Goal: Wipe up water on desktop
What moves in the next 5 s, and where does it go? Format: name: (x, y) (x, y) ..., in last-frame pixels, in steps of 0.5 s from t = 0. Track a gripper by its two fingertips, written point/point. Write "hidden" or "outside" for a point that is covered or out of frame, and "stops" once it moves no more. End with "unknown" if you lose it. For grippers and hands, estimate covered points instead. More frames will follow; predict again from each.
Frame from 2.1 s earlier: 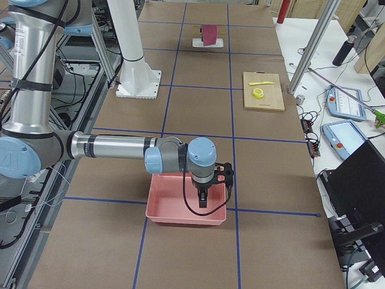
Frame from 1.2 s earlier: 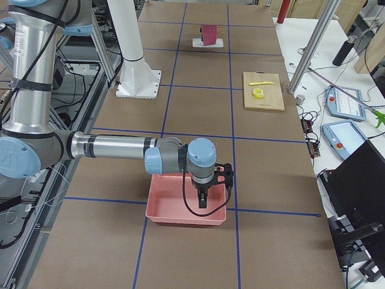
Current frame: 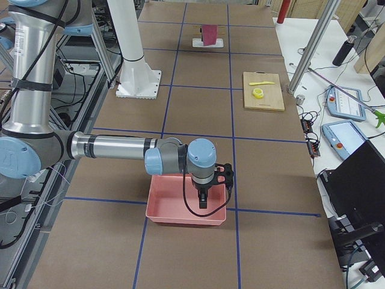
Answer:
pink cloth: (209, 35) (209, 35) (209, 35) (209, 35) (209, 35) (209, 35) (210, 36) (212, 39) (214, 42) (215, 52) (215, 70)
robot's left gripper: outside/(214, 1) (217, 1)/(216, 5) (217, 12)/(217, 15) (213, 20)/(214, 23) (213, 23)/(213, 26) (212, 26)/(213, 29) (212, 28)/(213, 28) (212, 26)/(212, 26) (219, 26)/(219, 26) (217, 45)/(217, 45) (219, 62)/(219, 62)
robot's right gripper: (203, 183)/(203, 204) (203, 183)/(203, 204) (203, 182)/(203, 204) (203, 183)/(204, 204) (203, 183)/(204, 204) (203, 183)/(204, 204) (203, 184)/(203, 205) (203, 184)/(203, 205) (204, 180)/(205, 201) (207, 162)/(213, 182) (207, 140)/(215, 159)

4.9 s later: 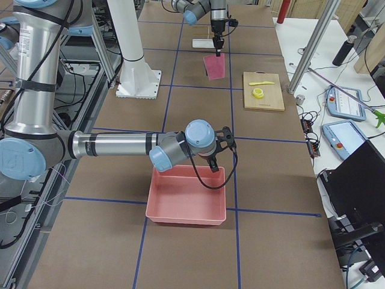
pink cloth: (215, 66) (217, 79) (218, 85) (218, 88) (219, 91) (218, 92) (219, 92) (216, 92) (212, 92) (204, 91) (190, 89)
robot's left gripper: (218, 57)/(218, 57) (220, 70)/(221, 70) (221, 77)/(221, 77) (226, 79)/(227, 79) (224, 80)/(225, 80) (220, 80)/(220, 80) (219, 80)/(220, 80) (219, 79)/(219, 79) (218, 66)/(224, 65) (219, 38)/(229, 33) (219, 30)/(228, 26)
robot's right gripper: (207, 147)/(214, 166) (210, 120)/(220, 137) (208, 96)/(219, 110) (206, 83)/(217, 96) (206, 81)/(217, 93) (208, 82)/(218, 94) (209, 85)/(216, 93) (212, 89)/(213, 90) (211, 89)/(212, 90) (198, 87)/(199, 88) (186, 85)/(186, 86)

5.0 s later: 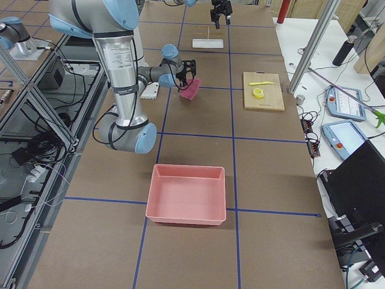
pink cloth: (190, 89) (193, 104) (195, 118) (195, 107) (194, 99) (193, 120) (190, 150) (187, 181) (184, 198) (181, 201) (180, 203)
robot's left gripper: (219, 30)/(228, 26) (216, 28)/(225, 23) (217, 26)/(226, 22) (222, 20)/(231, 15) (224, 17)/(233, 13) (224, 18)/(233, 13) (224, 18)/(233, 14) (224, 19)/(233, 16) (225, 18)/(234, 15) (228, 13)/(235, 11) (227, 1)/(228, 4)
robot's right gripper: (186, 85)/(186, 85) (190, 99)/(190, 100) (192, 119)/(192, 119) (193, 104)/(193, 105) (193, 95)/(193, 96) (191, 115)/(191, 116) (194, 134)/(194, 134) (186, 168)/(186, 169) (178, 192)/(178, 194) (181, 188)/(180, 198) (187, 182)/(185, 203)

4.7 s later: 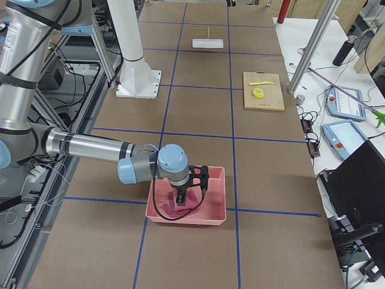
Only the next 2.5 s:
robot's left gripper: (229, 8)/(234, 8) outside/(222, 3) outside/(212, 3) outside/(206, 4) stops
robot's right gripper: (185, 184)/(184, 200) (188, 184)/(187, 205) (192, 187)/(192, 208) (195, 186)/(195, 207) (201, 182)/(200, 203) (202, 182)/(200, 202)

